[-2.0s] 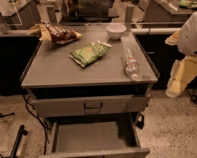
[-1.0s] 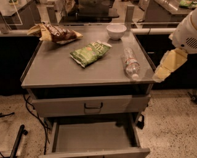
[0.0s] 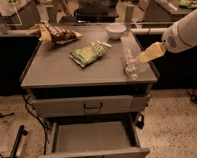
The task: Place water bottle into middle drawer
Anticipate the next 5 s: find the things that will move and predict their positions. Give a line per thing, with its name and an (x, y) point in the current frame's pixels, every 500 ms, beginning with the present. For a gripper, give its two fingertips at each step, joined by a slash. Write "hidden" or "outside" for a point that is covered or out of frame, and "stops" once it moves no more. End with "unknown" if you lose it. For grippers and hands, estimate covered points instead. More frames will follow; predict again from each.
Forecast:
robot gripper with yellow fingers: (137, 61)/(172, 37) (131, 65)/(167, 43) (125, 67)/(159, 49) (121, 66)/(154, 52) (120, 63)/(153, 52) (119, 61)/(153, 53) (118, 59)/(153, 52) (115, 61)/(150, 54) (113, 63)/(146, 57) (113, 64)/(143, 58) (117, 64)/(135, 59)

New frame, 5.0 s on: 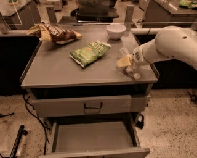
clear plastic water bottle: (129, 63) (129, 61) (132, 60) (134, 58) (132, 58) (131, 58) (129, 58) (132, 56) (132, 65) (134, 75) (137, 85)
robot gripper with yellow fingers: (117, 64)/(135, 59) (122, 63)/(131, 57) (126, 63)/(133, 55) (127, 61)/(133, 53) (126, 62)/(132, 53) (126, 63)/(130, 52) (126, 63)/(128, 50) (130, 61)/(131, 47) (129, 71)/(130, 56) (130, 83)/(131, 67) (133, 93)/(133, 76)

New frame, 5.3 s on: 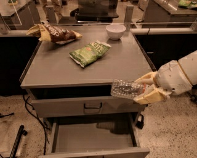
clear plastic water bottle: (138, 91) (137, 97) (135, 110) (132, 115) (128, 121) (125, 126) (121, 132) (120, 133) (119, 135) (116, 134) (111, 133)
robot gripper with yellow fingers: (134, 100)/(135, 82) (133, 106)/(132, 89) (131, 119)/(129, 102) (128, 124)/(125, 108) (124, 129)/(122, 114) (122, 134)/(119, 119) (118, 139)/(115, 125) (117, 140)/(115, 127) (116, 141)/(114, 128) (113, 140)/(111, 128) (109, 139)/(107, 126)

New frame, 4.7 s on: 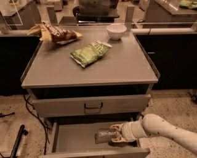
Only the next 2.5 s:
clear plastic water bottle: (115, 134) (110, 132) (105, 133) (102, 134) (102, 134) (102, 136)
robot gripper with yellow fingers: (112, 140)/(110, 127) (107, 138)/(105, 126) (102, 138)/(101, 126) (99, 139)/(98, 127) (99, 139)/(98, 127) (100, 144)/(97, 126)

